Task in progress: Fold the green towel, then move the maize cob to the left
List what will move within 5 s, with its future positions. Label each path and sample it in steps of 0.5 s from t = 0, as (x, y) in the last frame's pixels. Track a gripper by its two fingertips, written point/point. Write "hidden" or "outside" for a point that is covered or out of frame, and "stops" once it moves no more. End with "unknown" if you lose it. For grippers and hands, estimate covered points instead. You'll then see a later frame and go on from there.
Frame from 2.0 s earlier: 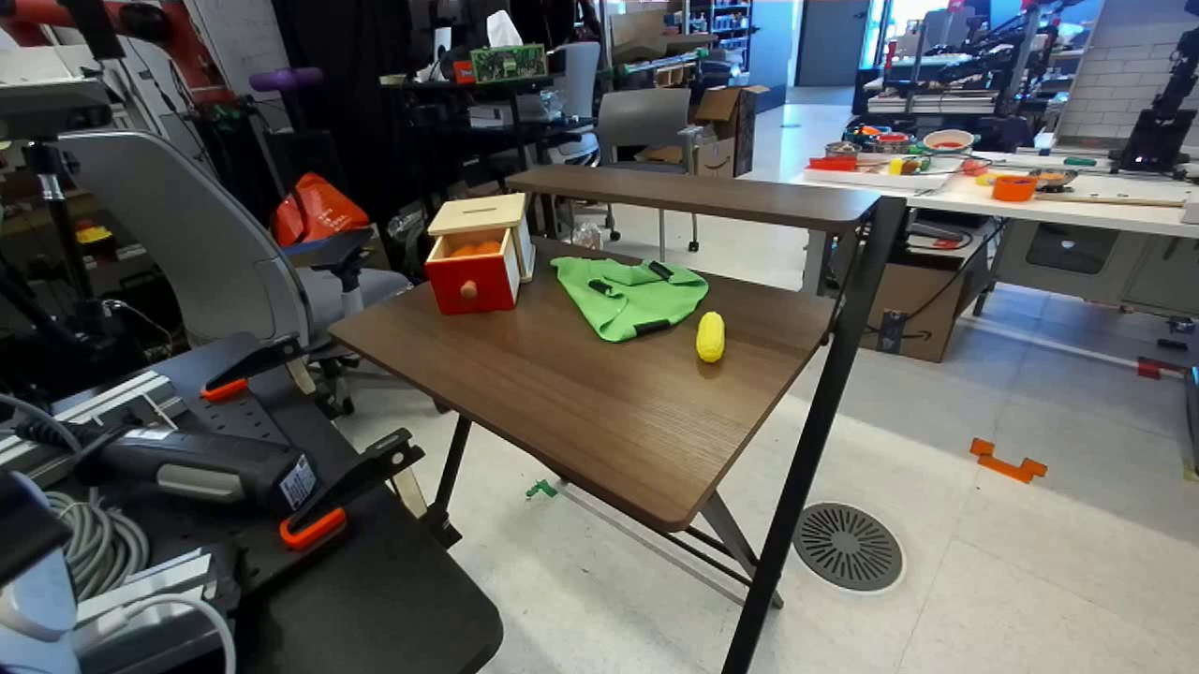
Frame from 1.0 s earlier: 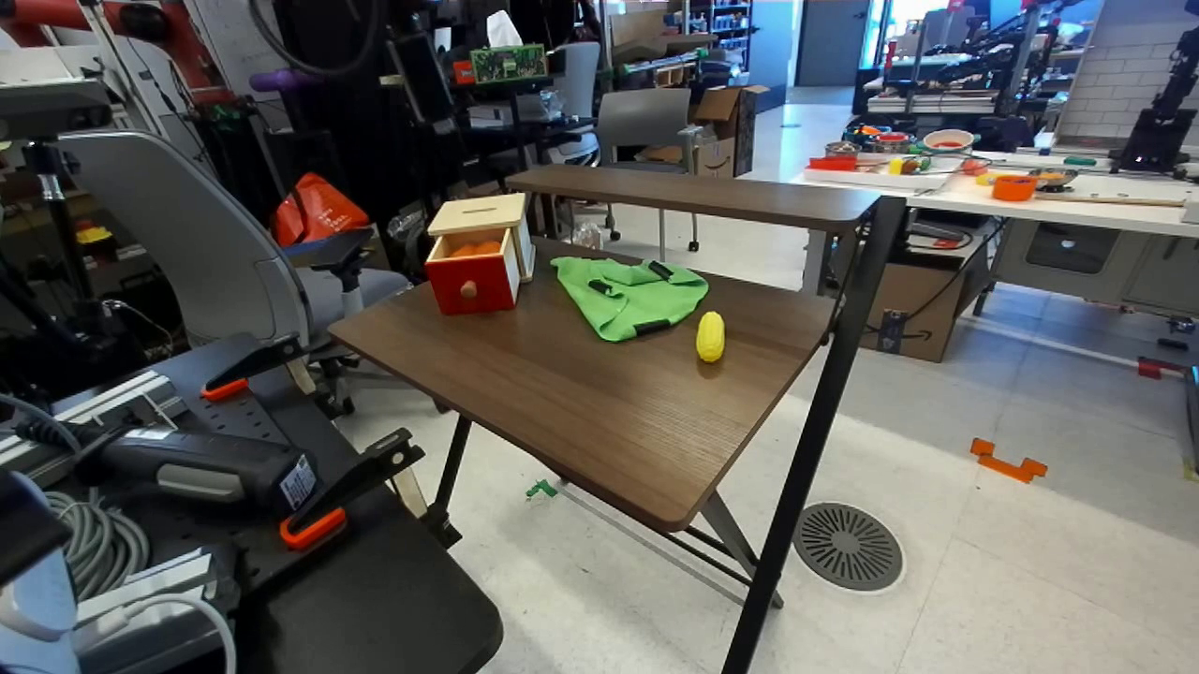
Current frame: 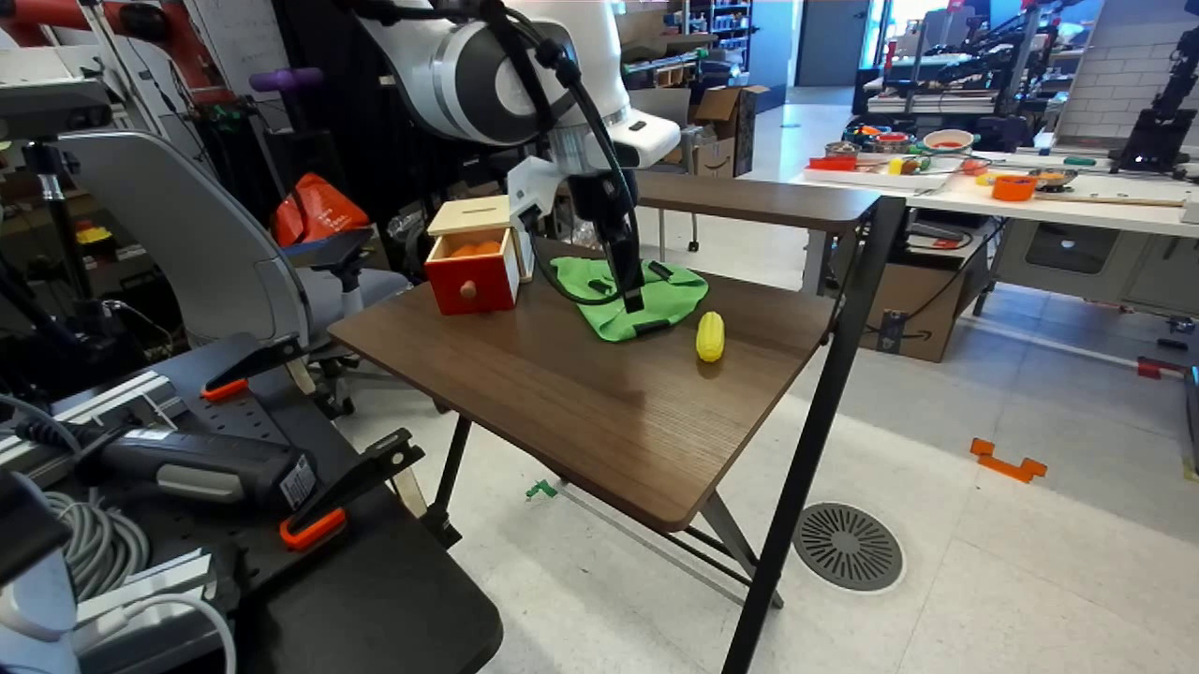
green towel: (631, 296) (631, 296) (636, 299) (627, 310) (616, 299) (605, 285) (601, 293) (609, 300) stops
gripper: (635, 310)/(620, 277) (641, 344)/(629, 310) (651, 346)/(646, 329) (621, 351)/(621, 349) (583, 311)/(583, 310) (577, 248)/(577, 247) (566, 281)/(566, 280) (593, 308)/(592, 306) (598, 305)/(592, 286) (597, 272)/(581, 244) (580, 264)/(544, 236)

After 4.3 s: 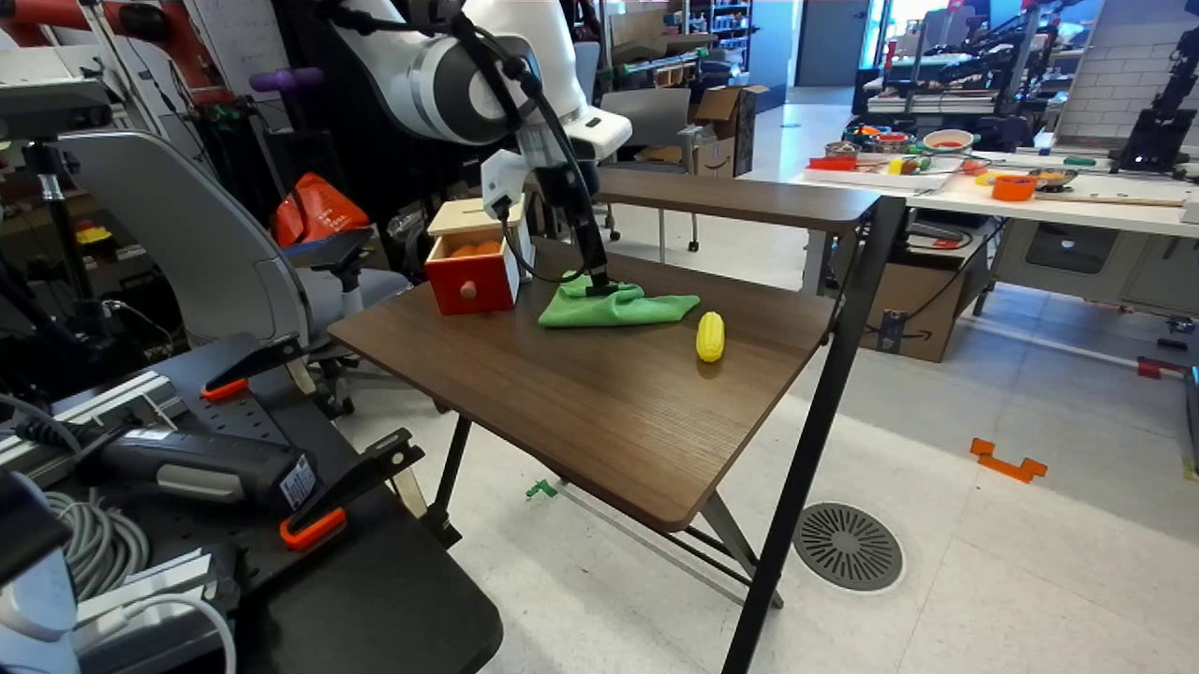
yellow maize cob: (710, 337) (710, 337) (710, 337) (710, 337) (710, 337) (741, 338) (764, 338) stops
gripper: (601, 284)/(589, 256) (579, 261)/(551, 234) (609, 283)/(559, 251) (712, 313)/(651, 295) (747, 330)/(693, 316) (757, 352)/(709, 336) (754, 359)/(720, 346) (767, 354)/(730, 341) (778, 314)/(735, 297) (777, 325)/(760, 297) (765, 359)/(767, 326)

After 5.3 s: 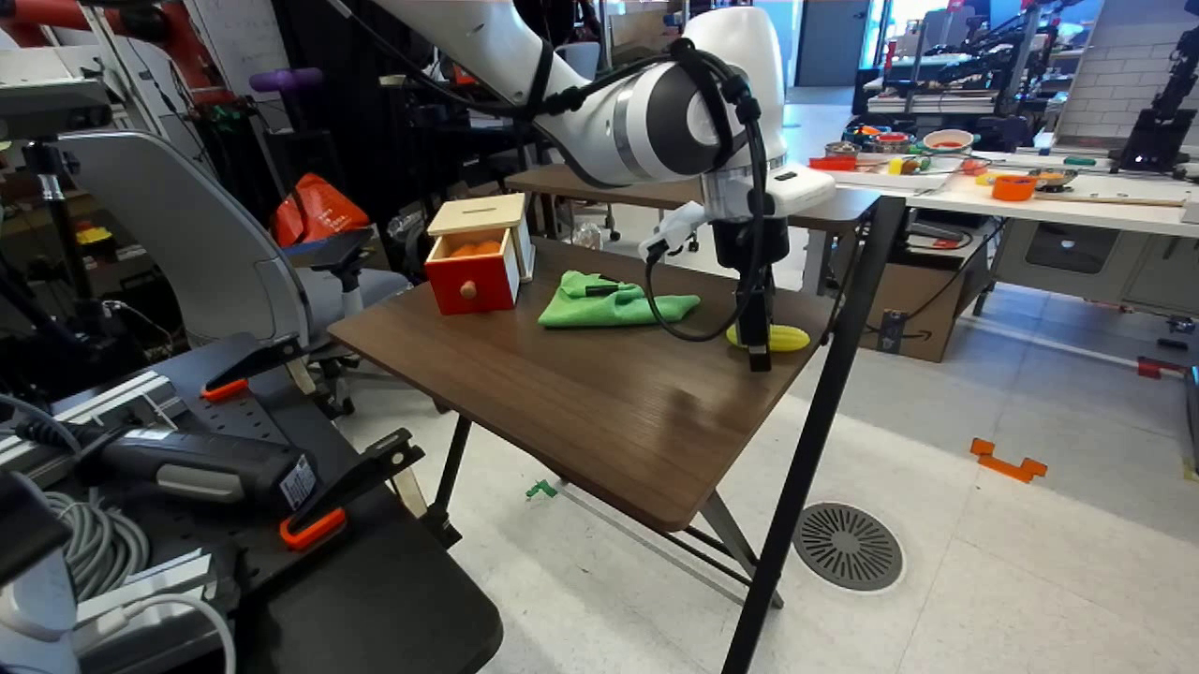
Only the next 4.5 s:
yellow maize cob: (768, 337) (765, 343) (746, 326) (673, 298) (564, 309) (456, 345) (446, 354) (457, 357) (467, 359) (476, 361)
gripper: (762, 370)/(765, 338) (763, 362)/(764, 347) (743, 341)/(742, 331) (677, 308)/(676, 299) (562, 320)/(563, 311) (455, 356)/(457, 346) (445, 364)/(448, 353) (454, 361)/(458, 350) (470, 368)/(473, 357) (478, 375)/(488, 346)

